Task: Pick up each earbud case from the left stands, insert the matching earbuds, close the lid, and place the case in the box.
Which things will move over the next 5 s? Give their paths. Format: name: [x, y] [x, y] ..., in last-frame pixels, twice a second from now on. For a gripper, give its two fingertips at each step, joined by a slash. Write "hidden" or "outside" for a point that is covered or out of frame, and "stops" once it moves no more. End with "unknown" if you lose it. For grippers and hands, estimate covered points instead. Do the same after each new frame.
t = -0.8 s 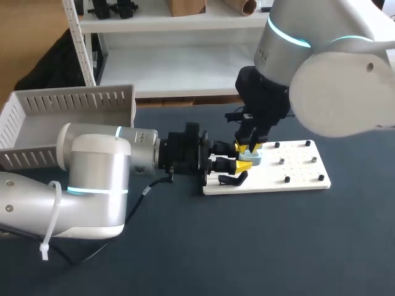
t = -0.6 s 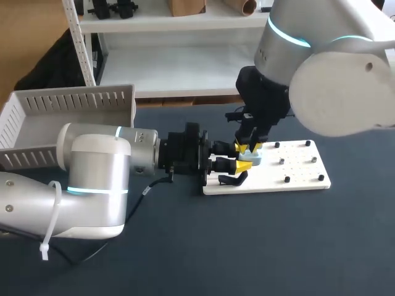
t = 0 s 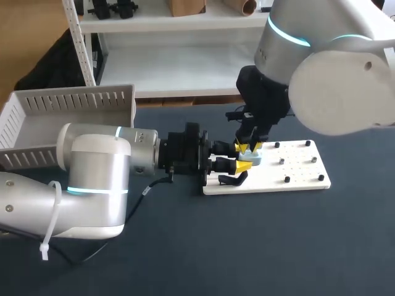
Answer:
light blue earbud case: [250, 154] [250, 154] [250, 154] [250, 154] [250, 154] [250, 154] [250, 154] [249, 156] [248, 155] [202, 123] [141, 94]
robot's left gripper: [250, 155]/[251, 163] [250, 155]/[251, 163] [250, 155]/[251, 163] [250, 155]/[251, 163] [250, 155]/[251, 163] [250, 155]/[251, 163] [250, 155]/[251, 163] [250, 155]/[251, 163] [249, 154]/[250, 162] [202, 122]/[203, 131] [138, 95]/[142, 102]
robot's right gripper: [245, 150]/[251, 149] [245, 152]/[251, 151] [244, 152]/[251, 151] [245, 154]/[251, 153] [234, 149]/[257, 147] [246, 123]/[283, 127] [255, 136]/[292, 140] [255, 147]/[293, 148] [269, 122]/[306, 127] [286, 123]/[321, 131] [286, 123]/[321, 131]

